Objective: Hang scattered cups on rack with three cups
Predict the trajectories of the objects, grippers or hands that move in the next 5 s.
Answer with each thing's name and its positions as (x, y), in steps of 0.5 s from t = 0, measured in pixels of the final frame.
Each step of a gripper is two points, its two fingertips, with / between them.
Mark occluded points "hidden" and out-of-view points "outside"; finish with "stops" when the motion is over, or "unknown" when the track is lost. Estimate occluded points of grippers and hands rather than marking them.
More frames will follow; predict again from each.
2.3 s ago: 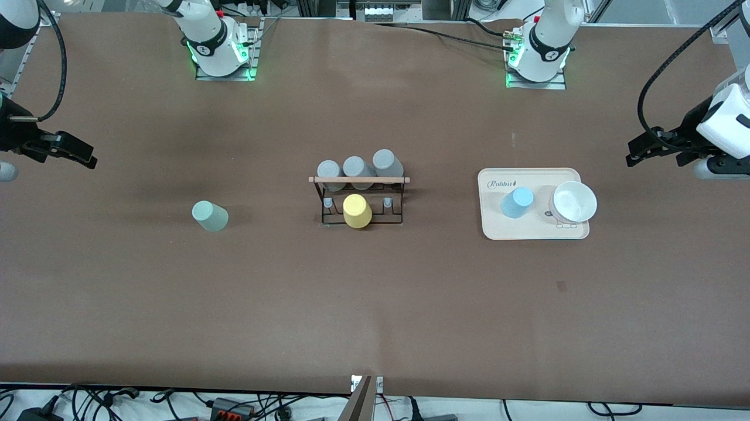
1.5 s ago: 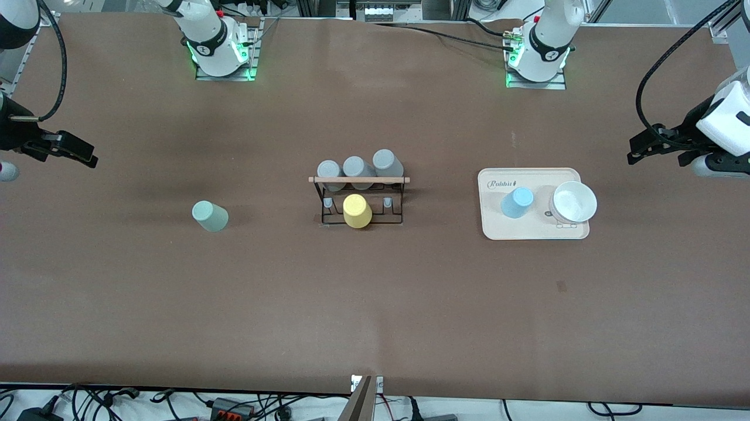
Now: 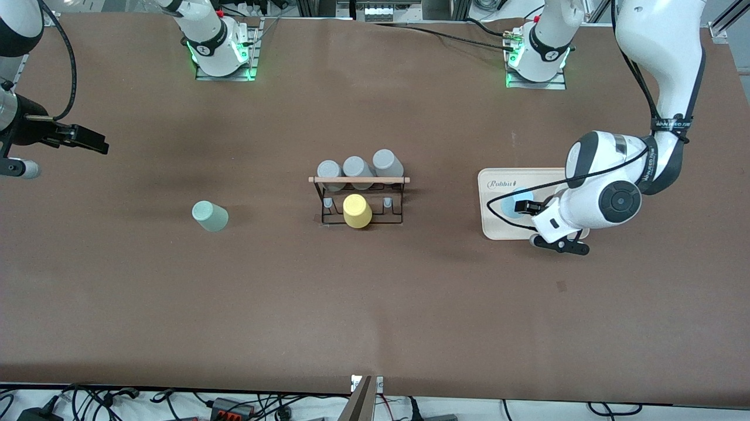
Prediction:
light blue cup: (517, 202) (517, 202) (517, 202) (517, 203) (521, 212) (515, 219) (462, 216) (411, 211) (393, 206) hidden hidden
robot's left gripper: (521, 210)/(553, 216) (508, 202)/(539, 207) (508, 196)/(539, 201) (510, 194)/(534, 198) (514, 201)/(536, 203) (512, 208)/(537, 212) (459, 207)/(484, 214) (407, 192)/(431, 202) (389, 183)/(412, 195) (381, 183)/(403, 195) (383, 187)/(404, 199)

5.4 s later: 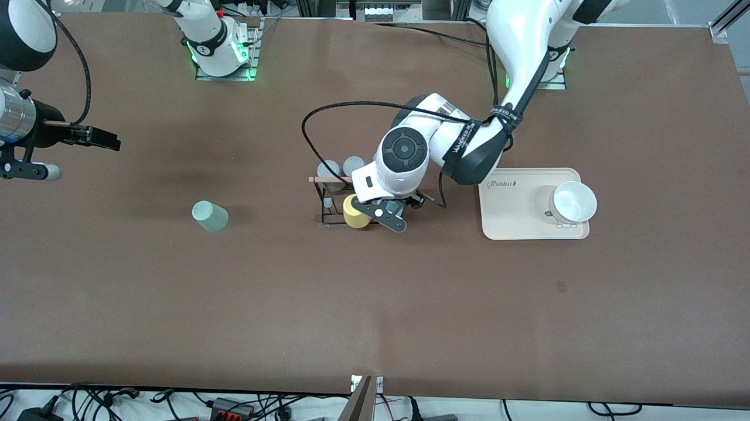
robot's left gripper: (382, 191)/(403, 202) (379, 195)/(400, 206) (378, 191)/(408, 207) (413, 194)/(450, 208) (529, 238)/(571, 241) (612, 241)/(655, 236) (648, 205)/(695, 201) (632, 196)/(676, 192) (622, 183)/(666, 181) (635, 176)/(681, 173) (628, 167)/(673, 165)
robot's right gripper: (75, 141)/(117, 146) (82, 153)/(123, 155) (106, 179)/(144, 181) (144, 199)/(180, 198) (165, 216)/(198, 210) (176, 218)/(208, 211) (185, 217)/(216, 210) (189, 216)/(219, 209) (195, 216)/(217, 211) (195, 216)/(216, 211) (183, 214)/(206, 209)

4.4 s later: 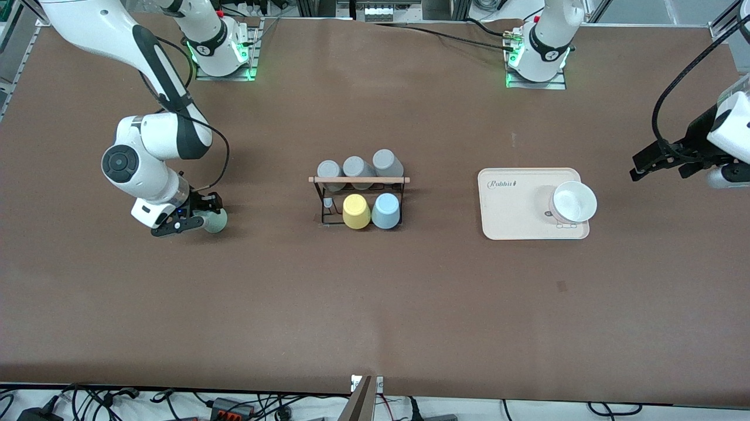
mint green cup: (209, 216) (203, 219) (232, 212) (263, 206) (303, 209) (323, 207) (326, 205) (327, 204) (328, 203) (328, 207) (328, 212)
robot's right gripper: (195, 216)/(217, 211) (188, 217)/(210, 212) (186, 207)/(211, 204) (246, 195)/(272, 197) (292, 201)/(318, 202) (309, 198)/(334, 198) (309, 196)/(334, 196) (310, 196)/(334, 197) (314, 195)/(337, 196) (311, 196)/(341, 196) (300, 198)/(335, 199)

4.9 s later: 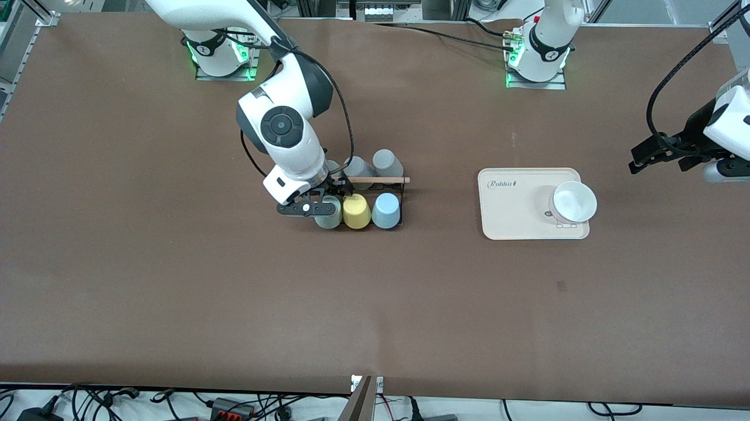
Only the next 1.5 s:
robot's right gripper: (307, 197)/(341, 198) (235, 192)/(275, 195) (79, 180)/(122, 186) (7, 149)/(51, 158)

